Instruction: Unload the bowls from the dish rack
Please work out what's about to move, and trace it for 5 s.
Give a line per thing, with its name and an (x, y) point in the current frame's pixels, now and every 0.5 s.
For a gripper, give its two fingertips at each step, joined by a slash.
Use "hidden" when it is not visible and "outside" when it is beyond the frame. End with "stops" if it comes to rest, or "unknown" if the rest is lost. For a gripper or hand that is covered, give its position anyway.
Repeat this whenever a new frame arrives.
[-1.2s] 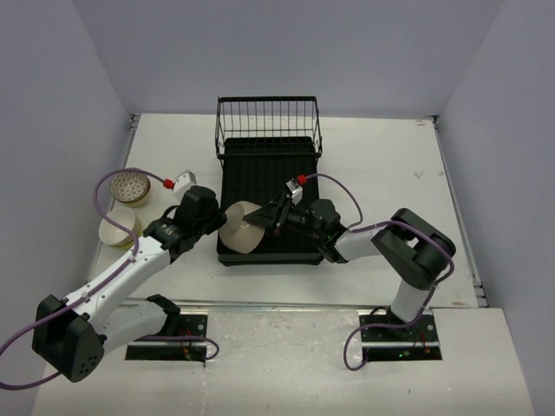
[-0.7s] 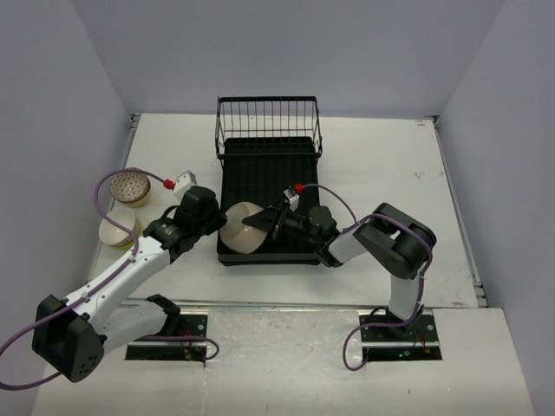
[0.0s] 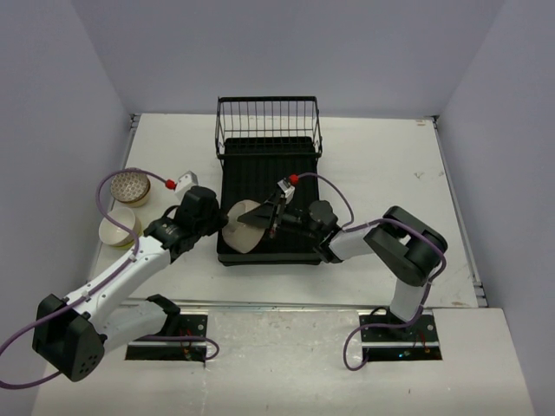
beige bowl: (244, 226) (242, 226) (240, 229) (239, 230) (237, 229) (239, 225) (242, 220) (247, 222) (257, 233) (275, 235) (306, 224)
robot's left gripper: (223, 218)/(226, 216) (225, 220)/(228, 218) (224, 220)/(227, 218) (223, 221)/(228, 218) (219, 217)/(224, 214) (220, 215)/(227, 210) (221, 205)/(228, 200) (223, 196)/(230, 191) (222, 194)/(229, 188) (218, 194)/(225, 189) (217, 195)/(224, 190)
robot's right gripper: (238, 220)/(238, 229) (238, 222)/(239, 228) (237, 223)/(237, 223) (237, 225)/(237, 225) (234, 220)/(234, 221) (237, 217)/(237, 217) (239, 210)/(239, 210) (245, 212)/(245, 213) (256, 223)/(255, 224) (274, 234)/(274, 234) (303, 223)/(303, 223)

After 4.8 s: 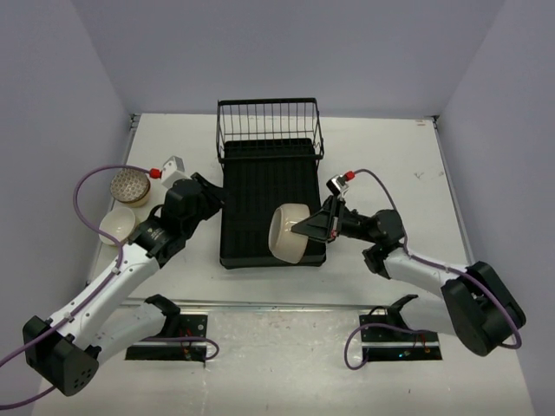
beige bowl: (289, 233) (326, 216) (372, 206) (420, 206) (432, 215) (432, 222) (428, 222) (428, 222) (428, 222) (428, 222) (432, 221)
robot's left gripper: (217, 195)/(225, 190) (216, 189)/(224, 184) (219, 188)/(228, 184) (219, 184)/(228, 181) (215, 185)/(225, 183) (215, 186)/(224, 184) (214, 187)/(224, 185) (210, 197)/(220, 194) (204, 210)/(214, 207) (205, 220)/(214, 217) (198, 225)/(225, 220)
robot's right gripper: (291, 229)/(291, 229) (326, 207)/(326, 207) (363, 185)/(363, 186) (404, 189)/(405, 190) (423, 200)/(423, 201) (411, 215)/(411, 215) (408, 216)/(409, 216) (402, 210)/(413, 215) (399, 190)/(415, 197) (354, 211)/(373, 214) (320, 232)/(345, 227)

